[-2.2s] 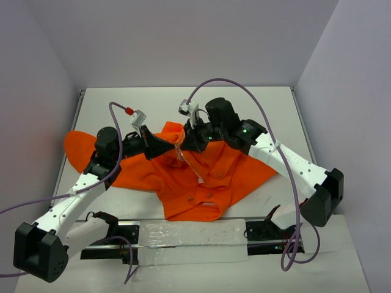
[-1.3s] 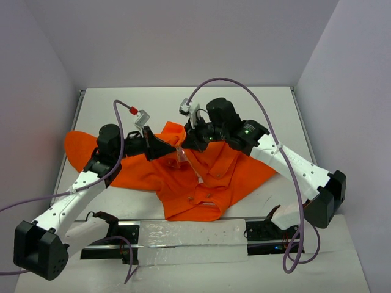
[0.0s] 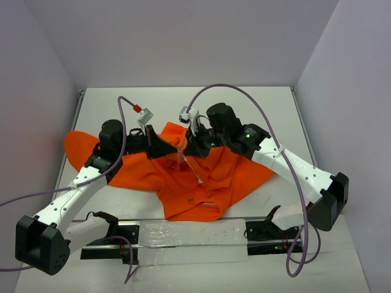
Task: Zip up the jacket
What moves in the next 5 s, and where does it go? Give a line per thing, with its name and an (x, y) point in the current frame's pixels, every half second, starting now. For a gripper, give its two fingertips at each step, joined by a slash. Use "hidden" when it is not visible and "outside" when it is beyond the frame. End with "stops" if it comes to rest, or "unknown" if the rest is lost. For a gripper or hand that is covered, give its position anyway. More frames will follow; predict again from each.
robot's left gripper: (177, 149)/(177, 149) (177, 149)/(177, 149) (177, 149)/(177, 149) (177, 149)/(177, 149) (177, 149)/(177, 149) (177, 149)/(177, 149) (177, 147)/(177, 147) (177, 145)/(177, 145) (177, 141)/(177, 142) (164, 134)/(168, 139) (180, 135)/(180, 135)
robot's right gripper: (184, 152)/(184, 152) (183, 151)/(183, 151) (183, 151)/(183, 151) (183, 151)/(183, 151) (182, 149)/(182, 149) (181, 147)/(181, 147) (182, 144)/(182, 144) (183, 141)/(183, 141) (184, 139)/(184, 139) (195, 121)/(195, 121) (196, 117)/(196, 117)

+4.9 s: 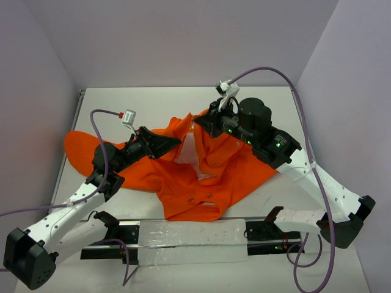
robot's left gripper: (179, 138)/(180, 139) (185, 131)/(183, 129) (192, 133)/(189, 131) (197, 128)/(195, 126) (199, 123)/(195, 123) (197, 121)/(194, 121) (193, 123)/(189, 126) (196, 120)/(195, 123) (197, 114)/(199, 117) (198, 120)/(198, 123) (198, 122)/(198, 124)

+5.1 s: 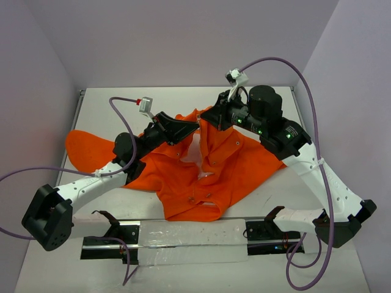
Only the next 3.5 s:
orange jacket: (186, 162) (186, 162) (186, 161) (188, 156) (195, 136) (206, 124) (208, 125) (205, 142)
robot's left gripper: (198, 123)/(198, 124) (198, 123)/(198, 123) (198, 126)/(198, 126) (199, 133)/(199, 133) (193, 165)/(193, 165) (182, 198)/(182, 198) (176, 195)/(180, 191) (148, 139)/(164, 130)
robot's right gripper: (202, 114)/(202, 114) (202, 114)/(202, 114) (202, 112)/(202, 112) (206, 86)/(206, 86) (219, 40)/(219, 40) (244, 28)/(244, 28) (244, 33)/(245, 33) (248, 60)/(268, 67)

